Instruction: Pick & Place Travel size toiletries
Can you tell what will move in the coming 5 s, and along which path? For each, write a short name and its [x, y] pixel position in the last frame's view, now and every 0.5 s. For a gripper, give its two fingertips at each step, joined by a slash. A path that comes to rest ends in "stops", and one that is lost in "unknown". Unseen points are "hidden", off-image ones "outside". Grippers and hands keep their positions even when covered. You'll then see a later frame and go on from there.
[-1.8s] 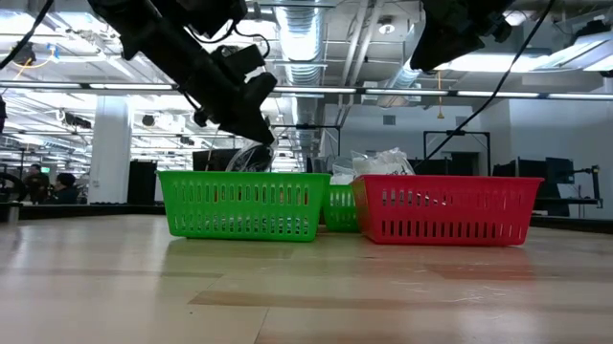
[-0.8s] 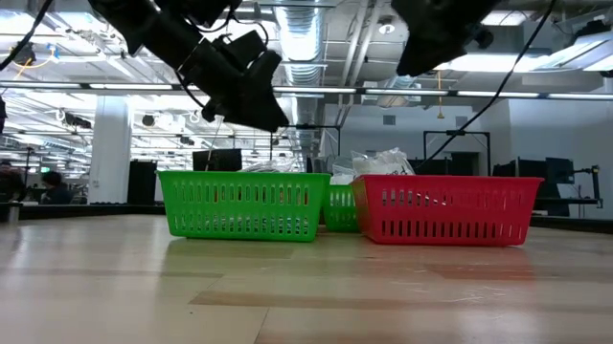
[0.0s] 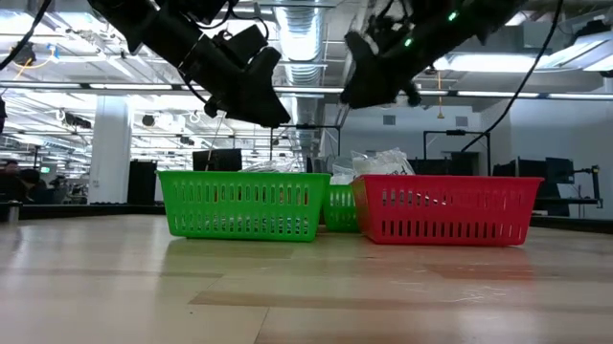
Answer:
gray deodorant stick: hidden hidden hidden hidden hidden hidden hidden hidden hidden [321, 149] [342, 105]
robot's right gripper: [341, 101]/[349, 106] [313, 139]/[323, 143] [295, 144]/[314, 148] [304, 148]/[324, 153] [305, 150]/[325, 155] [302, 176]/[323, 179] [300, 187]/[321, 189] [307, 188]/[317, 189] [305, 186]/[316, 187] [313, 151]/[323, 153] [335, 102]/[344, 106]

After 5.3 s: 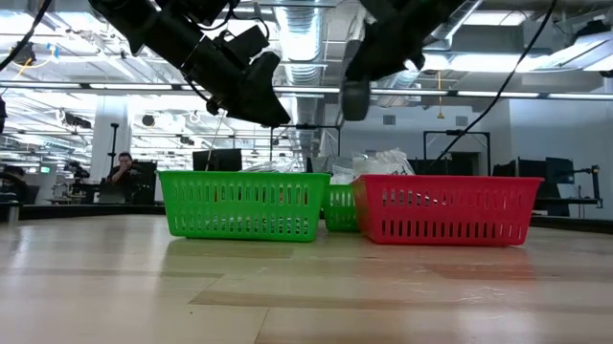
gray deodorant stick: [355, 80] [394, 62] [450, 81] [457, 115] [461, 146] [451, 168] [452, 175] [452, 180] stops
robot's left gripper: [278, 122]/[287, 121] [279, 122]/[288, 120] [279, 122]/[288, 120] [279, 122]/[288, 120] [279, 122]/[288, 120] [279, 122]/[288, 120] [279, 122]/[288, 120] [279, 122]/[288, 121] [282, 116]/[290, 115] [304, 72]/[307, 65] [283, 33]/[277, 22]
robot's right gripper: [347, 78]/[354, 83] [384, 59]/[388, 66] [440, 76]/[442, 83] [456, 109]/[459, 116] [452, 137]/[457, 143] [440, 163]/[446, 166] [437, 165]/[445, 169] [435, 167]/[442, 169] [427, 136]/[433, 139] [429, 81]/[434, 85] [437, 48]/[440, 52]

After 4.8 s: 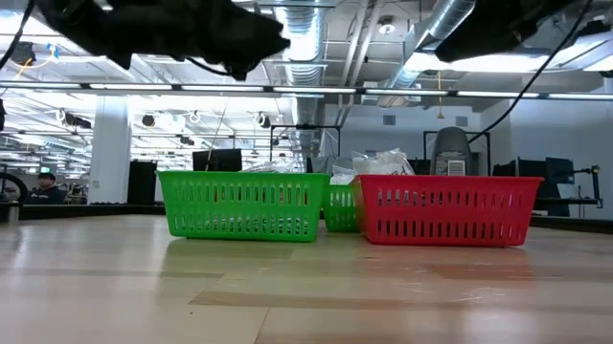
robot's left gripper: [291, 43]/[286, 32] [273, 60]/[268, 50] [224, 56]/[217, 45] [186, 96]/[177, 85] [184, 105]/[176, 94] [184, 124]/[176, 114] [184, 123]/[177, 111] stops
robot's right gripper: [435, 56]/[438, 60] [451, 66]/[453, 70] [475, 57]/[475, 63] [488, 71]/[486, 78] [481, 90]/[479, 95] [477, 124]/[476, 127] stops

